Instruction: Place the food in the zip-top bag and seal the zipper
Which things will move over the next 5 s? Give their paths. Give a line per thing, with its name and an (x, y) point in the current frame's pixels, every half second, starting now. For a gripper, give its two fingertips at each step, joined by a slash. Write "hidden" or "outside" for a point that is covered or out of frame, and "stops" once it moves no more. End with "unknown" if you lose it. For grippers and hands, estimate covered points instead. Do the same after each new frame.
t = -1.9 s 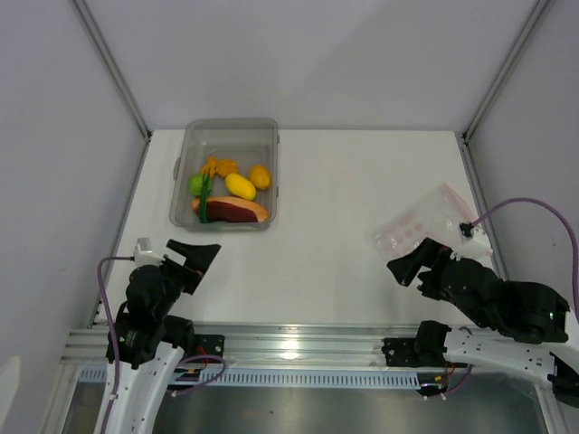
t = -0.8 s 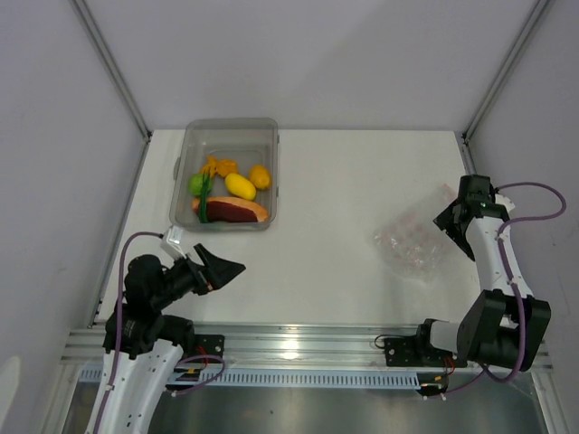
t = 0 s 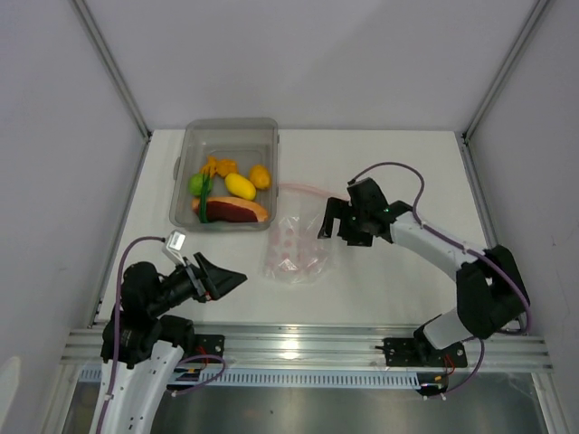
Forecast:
clear zip-top bag with pink zipper: (306, 232) (306, 232) (306, 232) (306, 232) (304, 234) (295, 257) (286, 281) (285, 293) (283, 301) (282, 303) (275, 288)
robot's left gripper: (230, 277)/(245, 274) (232, 277)/(246, 273) (231, 280)/(245, 278) (232, 279)/(246, 276) (239, 271)/(249, 267) (264, 260)/(275, 254) (250, 271)/(257, 257) (251, 282)/(258, 260) (253, 281)/(260, 259) (265, 274)/(266, 272) (259, 263)/(259, 263)
robot's right gripper: (321, 236)/(347, 242) (352, 214)/(375, 228) (350, 200)/(364, 213) (346, 204)/(348, 207) (353, 196)/(353, 196) (347, 173)/(347, 173) (311, 249)/(311, 249) (305, 283)/(305, 283) (301, 306)/(301, 306) (298, 312)/(298, 312) (305, 294)/(326, 269)

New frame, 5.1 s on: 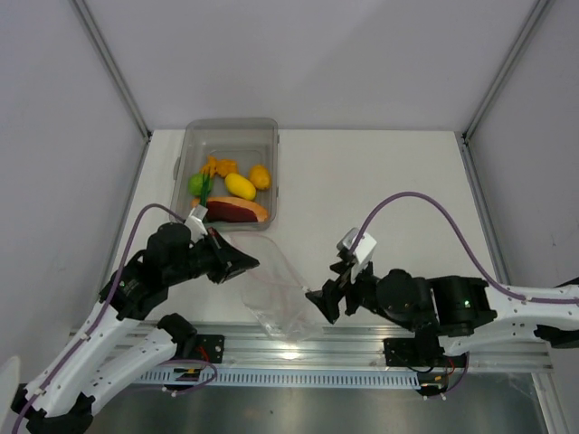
clear zip-top bag with pink zipper: (274, 286) (274, 289) (274, 291) (287, 292) (306, 294) (324, 268) (343, 241) (354, 227) (348, 224) (350, 225) (353, 226)
robot's left gripper: (258, 262)/(258, 262) (259, 269)/(259, 269) (261, 274)/(261, 274) (270, 285)/(270, 285) (281, 302)/(281, 302) (316, 277)/(323, 278) (249, 255)/(277, 257) (219, 239)/(250, 229) (227, 202)/(252, 183) (223, 185)/(241, 163) (224, 186)/(239, 164)
robot's right gripper: (306, 292)/(328, 268) (267, 290)/(290, 266) (270, 283)/(285, 272) (310, 267)/(310, 267) (339, 257)/(339, 257) (359, 236)/(359, 236) (355, 226)/(355, 226) (356, 219)/(356, 219) (349, 219)/(349, 219) (356, 222)/(356, 222) (360, 222)/(360, 222)

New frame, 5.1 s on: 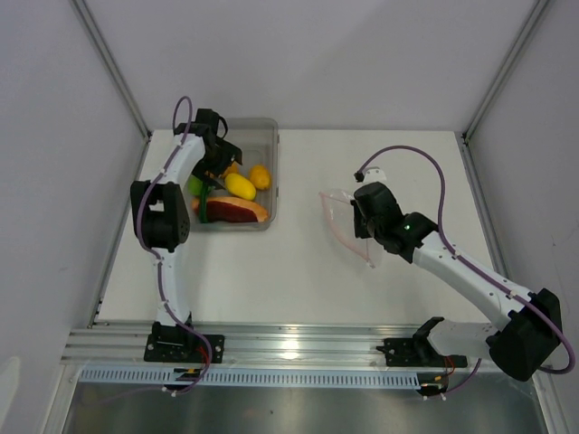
clear zip-top bag with pink zipper: (354, 226) (353, 229) (353, 231) (353, 231) (352, 231) (351, 236) (346, 243) (332, 246) (328, 247) (337, 255) (346, 256)
yellow oblong fruit: (240, 186) (240, 186) (241, 186) (240, 186) (240, 186) (294, 190) (313, 207) (321, 213) (320, 212) (320, 221) (346, 246)
robot's left gripper: (224, 188)/(239, 166) (228, 193)/(241, 173) (231, 192)/(240, 176) (230, 191)/(239, 176) (230, 188)/(241, 172) (290, 181)/(304, 179) (310, 198)/(321, 207) (317, 201)/(329, 214) (317, 198)/(329, 211) (315, 205)/(328, 218) (311, 205)/(330, 221)
robot's right gripper: (360, 222)/(360, 222) (360, 225)/(360, 225) (361, 226)/(361, 226) (360, 226)/(360, 226) (357, 229)/(357, 229) (349, 235)/(349, 235) (340, 237)/(340, 237) (333, 235)/(333, 235) (331, 234)/(331, 234) (334, 233)/(334, 233) (338, 233)/(338, 233)

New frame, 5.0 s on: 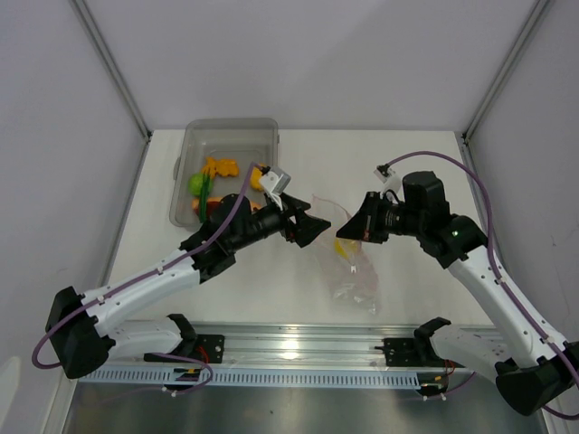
yellow oblong fruit: (346, 246) (340, 266) (342, 268) stops
orange oval fruit: (259, 177) hidden (259, 177) (259, 177) (259, 177) (259, 178) (258, 180) (253, 186) (273, 191) (296, 196) (316, 205)
robot's left gripper: (311, 206)/(330, 222) (294, 192)/(319, 207) (257, 177)/(283, 173) (238, 162)/(260, 147) (243, 174)/(263, 157) (252, 189)/(268, 172) (255, 189)/(267, 175) (250, 196)/(263, 182) (246, 182)/(260, 168) (291, 194)/(305, 189) (310, 214)/(322, 216)
robot's right gripper: (338, 233)/(338, 233) (345, 233)/(345, 233) (352, 234)/(352, 234) (355, 231)/(355, 231) (356, 227)/(356, 227) (356, 226)/(356, 226) (358, 227)/(358, 227) (358, 229)/(358, 229) (359, 230)/(359, 230) (360, 234)/(360, 234) (361, 235)/(361, 235)

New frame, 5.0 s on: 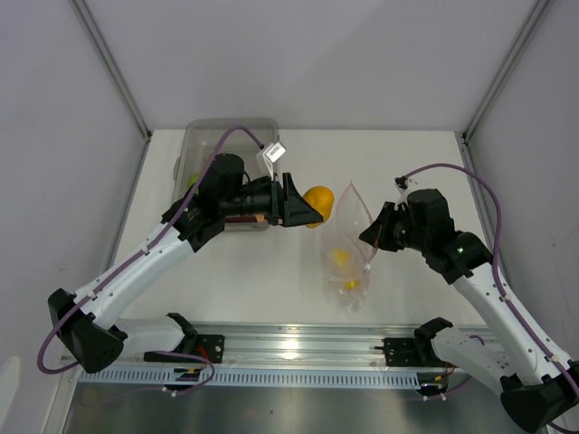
orange oval fruit: (317, 206) (325, 211) (341, 199) (355, 201) (349, 215) (340, 219) (338, 210) (338, 209) (345, 217) (353, 203) (349, 209)
robot's left gripper: (311, 216)/(322, 218) (315, 226)/(325, 230) (333, 215)/(341, 218) (355, 211)/(359, 215) (342, 222)/(353, 228) (327, 230)/(343, 234) (324, 219)/(341, 224) (324, 215)/(342, 221) (333, 232)/(348, 233) (350, 210)/(360, 214) (346, 210)/(354, 215)
robot's right gripper: (361, 235)/(361, 235) (361, 237)/(361, 237) (357, 237)/(357, 237) (353, 235)/(353, 235) (356, 233)/(356, 233) (357, 233)/(357, 233) (356, 233)/(356, 233) (351, 231)/(351, 231) (352, 232)/(352, 232) (351, 233)/(351, 233) (349, 222)/(349, 222)

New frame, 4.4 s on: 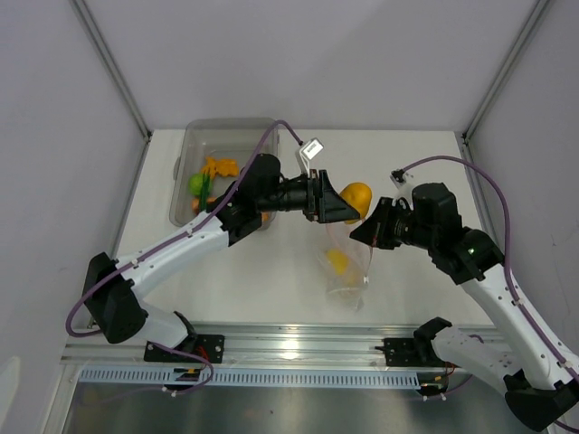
yellow oblong fruit: (339, 264) (352, 268) (365, 272) (367, 273) (350, 269) (354, 272) (351, 269) (340, 264) (331, 262) (330, 263) (337, 267)
orange oval fruit: (354, 202) (350, 208) (346, 214) (343, 219) (341, 221) (339, 227) (337, 228) stops
robot's left gripper: (350, 211)/(359, 215) (346, 211)/(354, 216) (338, 212)/(350, 219) (334, 226)/(348, 234) (317, 219)/(341, 233) (304, 214)/(332, 228) (291, 221)/(318, 231) (295, 212)/(304, 213) (310, 202)/(323, 202) (322, 206)/(332, 207) (330, 202)/(330, 202)
robot's right gripper: (351, 234)/(351, 234) (349, 223)/(349, 223) (352, 221)/(352, 221) (349, 212)/(349, 212) (350, 221)/(350, 221) (350, 222)/(350, 222) (351, 223)/(351, 223) (352, 224)/(352, 224) stops

